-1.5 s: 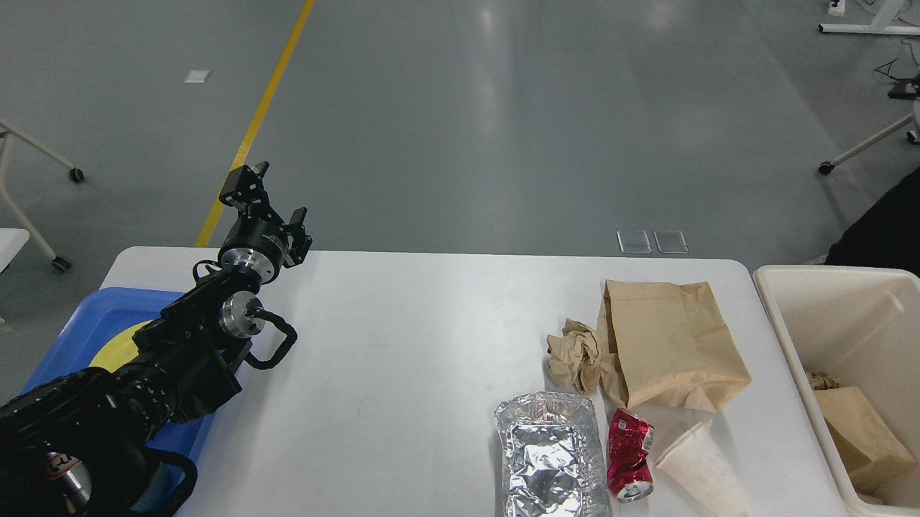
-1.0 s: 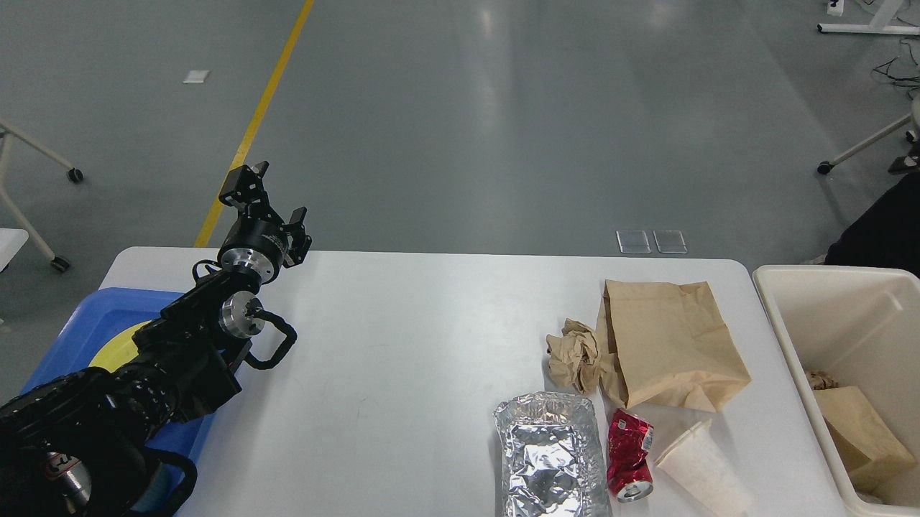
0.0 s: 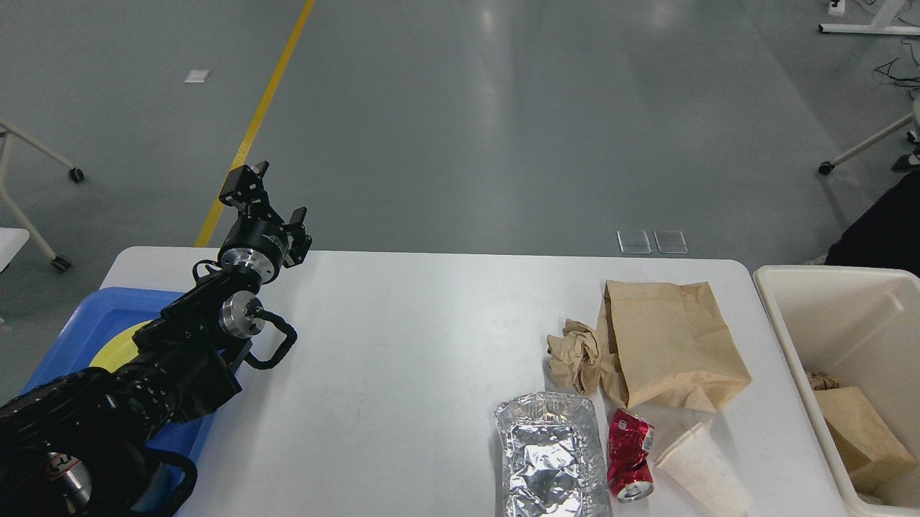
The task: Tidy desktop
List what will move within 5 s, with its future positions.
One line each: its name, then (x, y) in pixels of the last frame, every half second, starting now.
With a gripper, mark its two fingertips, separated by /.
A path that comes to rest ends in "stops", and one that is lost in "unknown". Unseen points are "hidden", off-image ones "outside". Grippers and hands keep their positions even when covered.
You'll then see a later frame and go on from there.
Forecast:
robot's right gripper: (896, 165)/outside (876, 180)/outside (875, 173)/(919, 218) (866, 167)/(910, 213) (822, 221)/(869, 261) (722, 289)/(769, 321) (676, 317)/(723, 346) (717, 311)/(766, 340) (718, 341)/(768, 372) (701, 330)/(748, 359) (704, 328)/(724, 340)

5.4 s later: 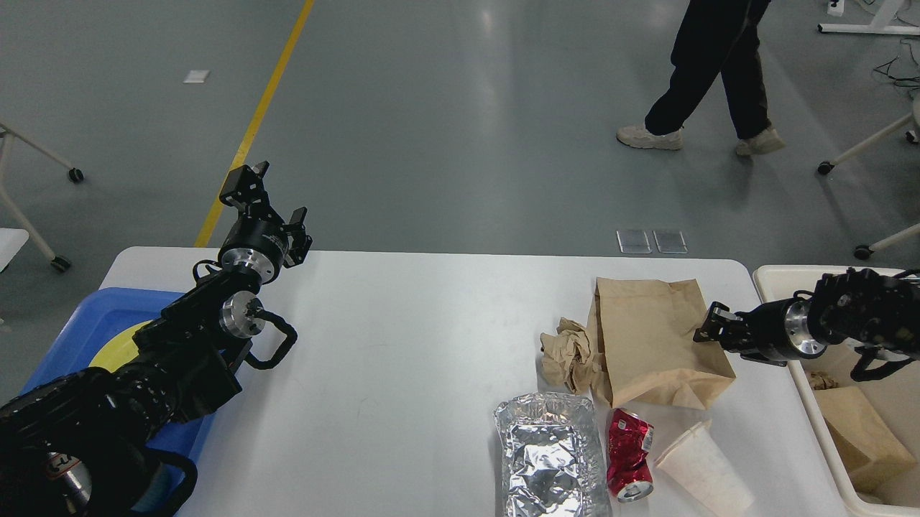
flat brown paper bag: (658, 345) (654, 342) (696, 350) (745, 313) (824, 272) (903, 261) (908, 297) (897, 322) (861, 402) (855, 416) (855, 416)
robot's right gripper: (703, 337)/(703, 337) (703, 345)/(703, 345) (740, 343)/(740, 343) (791, 270)/(791, 270) (894, 217)/(894, 217) outside outside outside outside outside outside

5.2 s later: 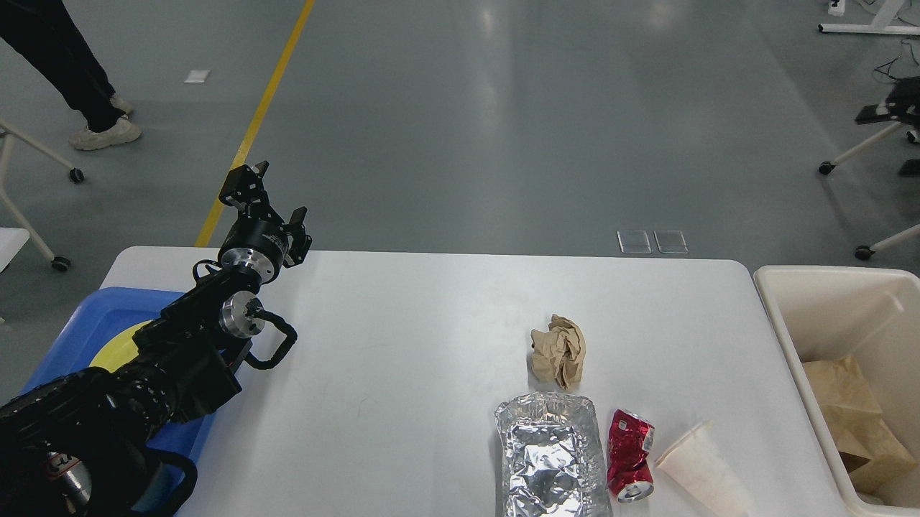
crumpled brown paper ball: (558, 352) (558, 352) (558, 352) (558, 352) (558, 352) (558, 352) (558, 352) (558, 351) (565, 345) (584, 348) (627, 297)
robot's right gripper: (859, 116)/(901, 164) (682, 215)/(739, 239) (589, 292)/(643, 300) (552, 321)/(602, 332) (541, 338)/(587, 353) (552, 336)/(596, 354) (548, 332)/(591, 350) (557, 348)/(563, 351) (555, 345)/(555, 345) (585, 355)/(585, 355) (630, 293)/(630, 293)

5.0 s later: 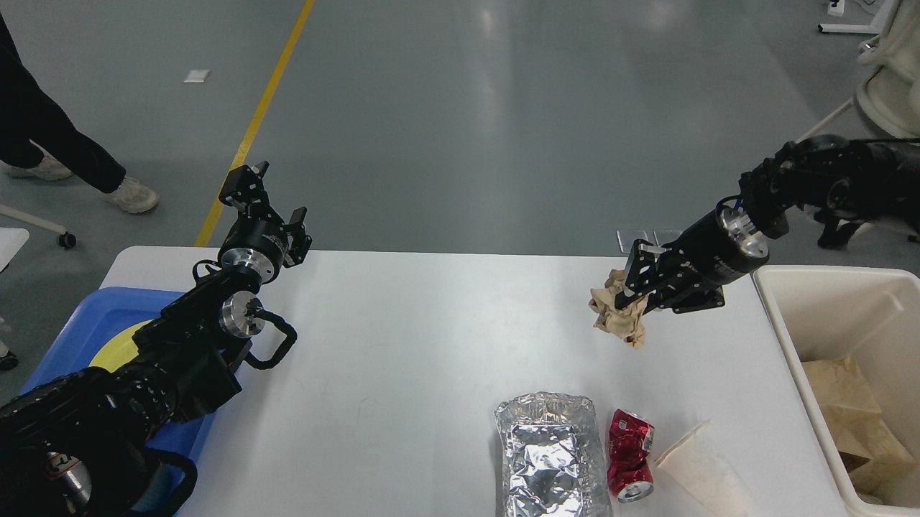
crumpled brown paper ball: (620, 309) (723, 187) (888, 121) hidden hidden hidden hidden (829, 381) hidden hidden hidden
robot's right gripper: (625, 304)/(625, 304) (727, 160)/(727, 160) (892, 115)/(892, 115) outside outside outside (914, 280)/outside (912, 279)/outside outside outside (749, 94)/(791, 139)

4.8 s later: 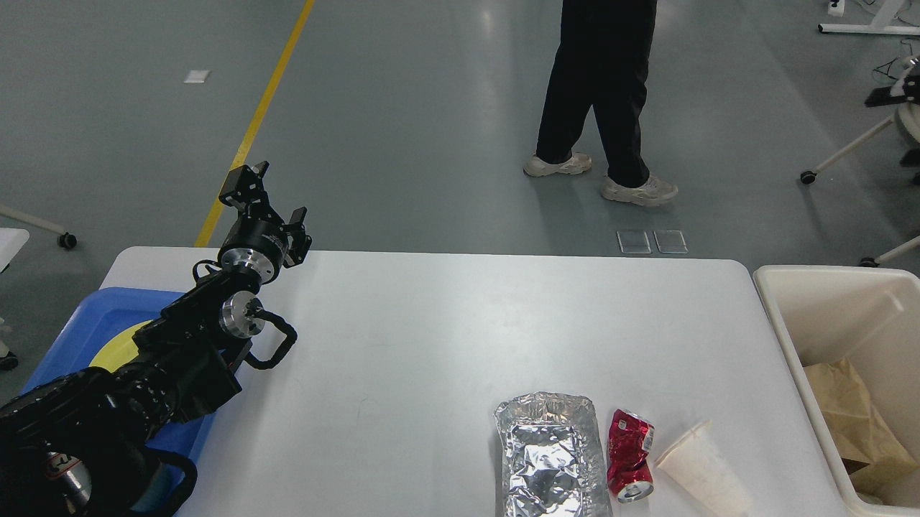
robot's right gripper: (849, 95)/(885, 148) (594, 168)/(649, 190) (529, 328)/(585, 325) (583, 418)/(628, 388) (584, 442)/(624, 408) (580, 423)/(620, 389) (597, 413)/(638, 381) (586, 385)/(638, 377) (613, 386)/(665, 380) (568, 403)/(617, 387) (539, 404)/(588, 387)

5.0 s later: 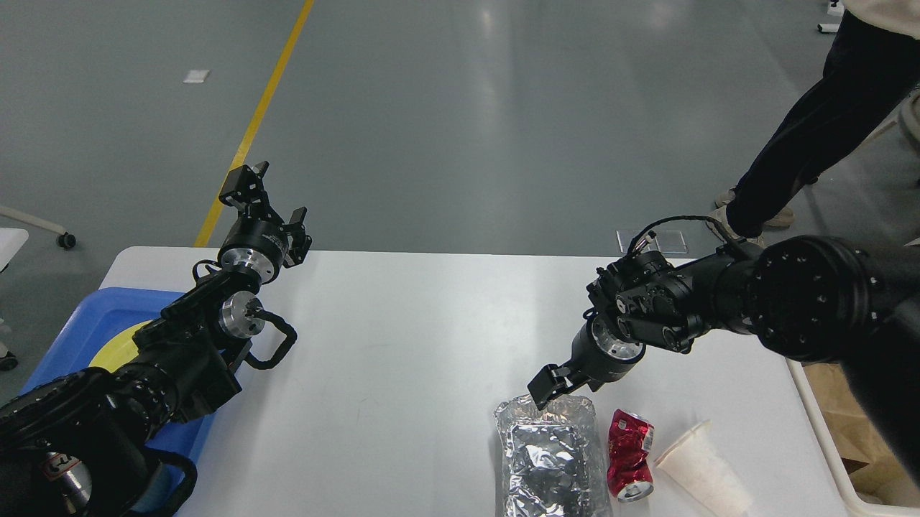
aluminium foil tray: (552, 460) (550, 463) (547, 464) (542, 459) (542, 440) (547, 394) (577, 294) (674, 232) (758, 203) (826, 204) (875, 244)
robot's right gripper: (539, 404)/(587, 386) (539, 422)/(588, 409) (551, 412)/(563, 409) (560, 414)/(560, 414) (559, 387)/(559, 387) (575, 351)/(575, 351) (610, 240)/(610, 240) (724, 181)/(724, 181) (835, 153)/(835, 153) (899, 166)/(899, 166) outside

